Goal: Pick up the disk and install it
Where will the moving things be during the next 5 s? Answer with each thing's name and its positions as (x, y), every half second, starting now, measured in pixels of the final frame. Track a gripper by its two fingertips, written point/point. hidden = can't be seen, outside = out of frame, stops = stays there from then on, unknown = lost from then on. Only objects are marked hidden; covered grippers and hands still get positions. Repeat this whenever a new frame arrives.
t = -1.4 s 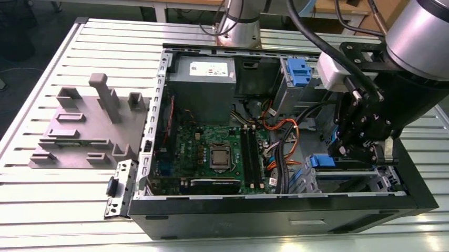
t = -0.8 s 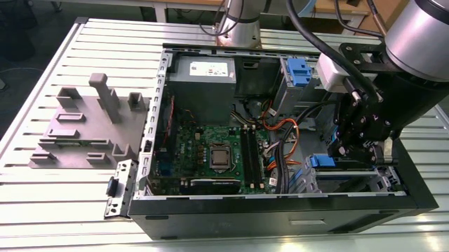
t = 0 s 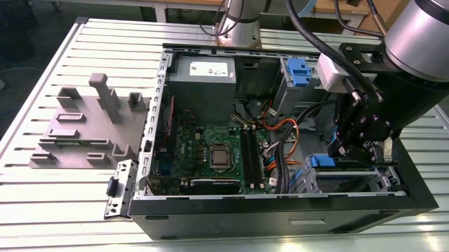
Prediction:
black power connector with red wires: hidden hidden hidden (348, 147) (350, 147) (351, 147) (351, 147) (354, 147) (357, 146) (358, 146) (361, 145)
gripper: (334, 154)/(334, 154) (338, 154)/(338, 154) (344, 154)/(344, 154) (351, 154)/(351, 154) (353, 154)/(354, 154) (353, 154)/(354, 154) (354, 154)/(354, 154) (356, 154)/(356, 154) (360, 154)/(361, 154) stops

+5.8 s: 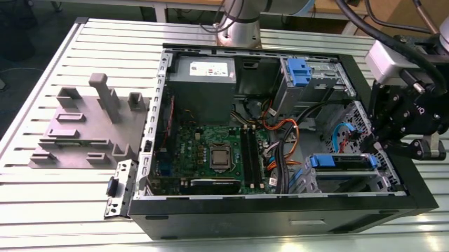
black power connector with red wires: (365, 142) (367, 140) (369, 139) (370, 138) (370, 137) (370, 137) (370, 136) stops
gripper: (366, 149)/(367, 150) (371, 148)/(371, 149) (376, 146)/(376, 147) (376, 143)/(376, 143) (376, 142)/(376, 142) (375, 141)/(375, 141) (374, 138)/(374, 138) (372, 139)/(373, 139) (372, 137)/(372, 137) (371, 134)/(371, 134) (371, 132)/(371, 132)

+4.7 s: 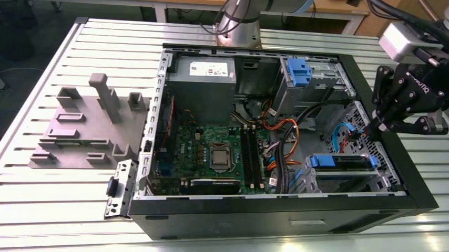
gripper: (371, 133)/(371, 133) (372, 132)/(372, 133) (373, 135)/(374, 135) (373, 134)/(375, 138) (373, 134)/(376, 138) (372, 132)/(377, 140) (372, 132)/(377, 140) (372, 132)/(377, 140) (371, 131)/(379, 142) (370, 130)/(378, 140) (368, 126)/(376, 136)

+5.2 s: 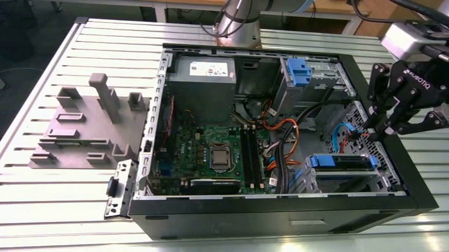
black power connector with red wires: (370, 134) (370, 134) (369, 135) (369, 135) (368, 135) (367, 135) (366, 135) (365, 136) (363, 138) stops
gripper: (369, 128)/(377, 138) (370, 129)/(379, 139) (370, 129)/(378, 139) (370, 131)/(378, 141) (371, 134)/(376, 140) (372, 135)/(375, 138) (369, 135)/(372, 138) (368, 135)/(370, 139) (366, 137)/(369, 140) (366, 140)/(369, 143) (366, 141)/(369, 144)

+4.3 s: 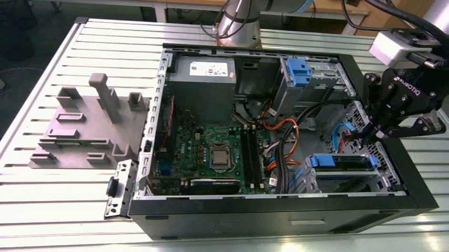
black power connector with red wires: (363, 139) (362, 139) (362, 140) (361, 141) (361, 142) (360, 143) (359, 144) (359, 145) stops
gripper: (366, 139)/(368, 142) (366, 141)/(369, 144) (367, 141)/(369, 144) (367, 141)/(369, 145) (366, 142)/(368, 145) (364, 143)/(366, 146) (363, 147)/(366, 150) (361, 149)/(363, 152) (358, 150)/(360, 153) stops

